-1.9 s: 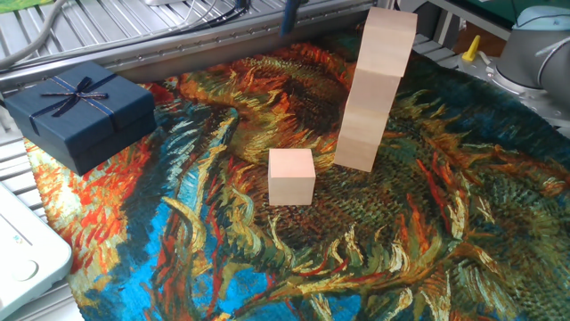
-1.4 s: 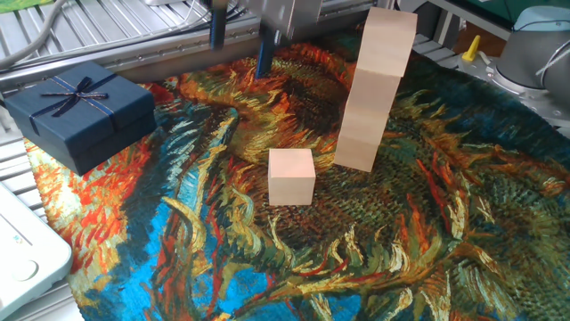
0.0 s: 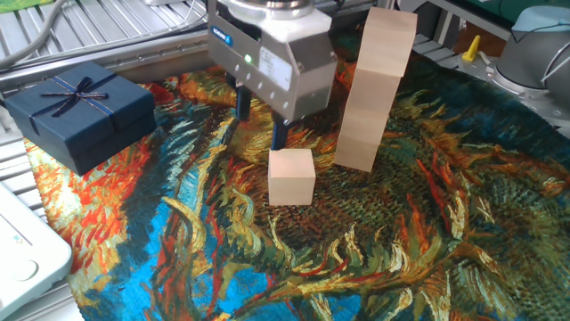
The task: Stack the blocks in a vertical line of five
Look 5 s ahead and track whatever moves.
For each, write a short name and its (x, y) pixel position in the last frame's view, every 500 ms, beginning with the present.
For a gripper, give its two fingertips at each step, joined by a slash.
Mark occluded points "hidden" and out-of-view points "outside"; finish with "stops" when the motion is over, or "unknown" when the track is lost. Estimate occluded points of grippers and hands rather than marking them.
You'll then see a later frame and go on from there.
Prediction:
wooden cube block: (291, 177) (291, 177) (291, 177) (291, 177) (291, 177) (291, 177) (291, 177) (291, 177) (291, 177) (293, 175) (290, 165)
robot gripper: (242, 119)/(278, 149) (233, 136)/(267, 169) (235, 140)/(275, 175) (247, 137)/(284, 173) (254, 144)/(283, 182) (260, 150)/(285, 189) (265, 151)/(289, 191) (270, 151)/(293, 191) (271, 151)/(294, 191) (274, 150)/(298, 189) (272, 138)/(302, 175)

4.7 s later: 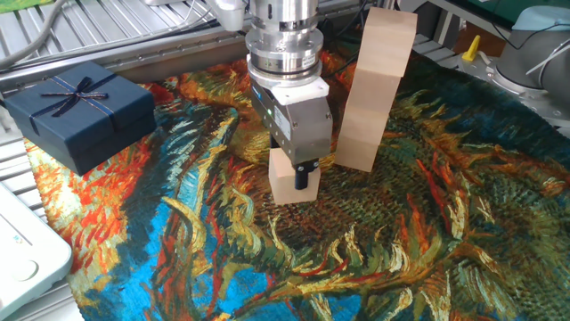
wooden cube block: (294, 175) (288, 159) (281, 149) stops
robot gripper: (276, 150)/(301, 188) (269, 130)/(303, 166) (261, 119)/(297, 154) (265, 126)/(302, 159) (261, 128)/(300, 160) (261, 126)/(303, 155) (256, 129)/(297, 159) (257, 130)/(297, 160) (260, 133)/(297, 165) stops

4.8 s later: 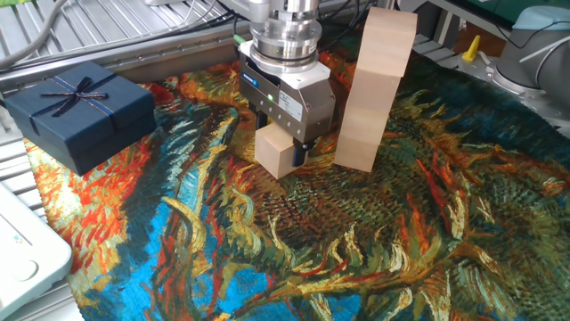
robot gripper: (261, 134)/(298, 166) (261, 135)/(297, 167) (262, 134)/(297, 167) (262, 134)/(297, 167) (262, 134)/(297, 166) (263, 133)/(297, 165) (261, 131)/(299, 163) (258, 128)/(303, 160) (253, 125)/(301, 162) (255, 127)/(298, 164) (257, 131)/(295, 166)

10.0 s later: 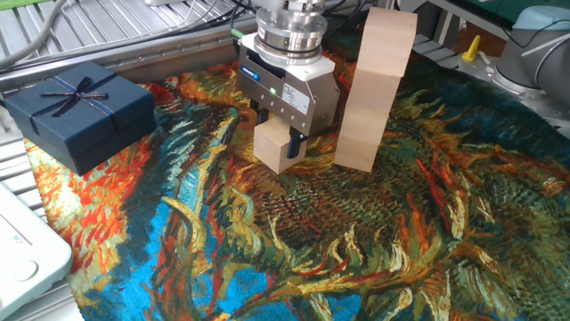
wooden cube block: (280, 144) (280, 144) (280, 144) (280, 144) (280, 144) (280, 144) (279, 144) (279, 143) (280, 142) (282, 136) (284, 114)
robot gripper: (261, 131)/(292, 157) (257, 129)/(294, 158) (254, 127)/(297, 159) (262, 131)/(292, 157) (265, 133)/(295, 158) (264, 134)/(294, 159) (263, 135)/(292, 160) (264, 136)/(291, 160) (265, 136)/(291, 159) (265, 128)/(293, 152) (266, 104)/(296, 129)

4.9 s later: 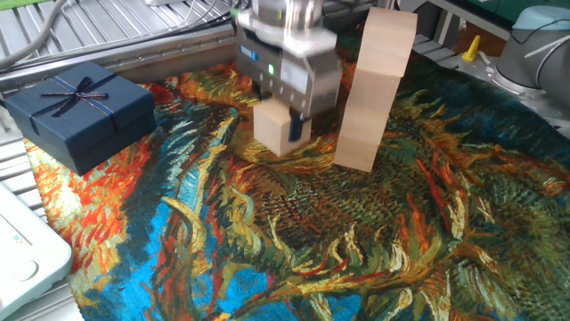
wooden cube block: (282, 126) (290, 73) (309, 61) (325, 53) (326, 33) (327, 13) (350, 0) (360, 0) (359, 0) (356, 0) (354, 0)
robot gripper: (265, 116)/(294, 141) (272, 63)/(307, 90) (289, 50)/(331, 77) (304, 42)/(351, 67) (308, 21)/(351, 46) (312, 0)/(351, 24) outside outside outside outside outside

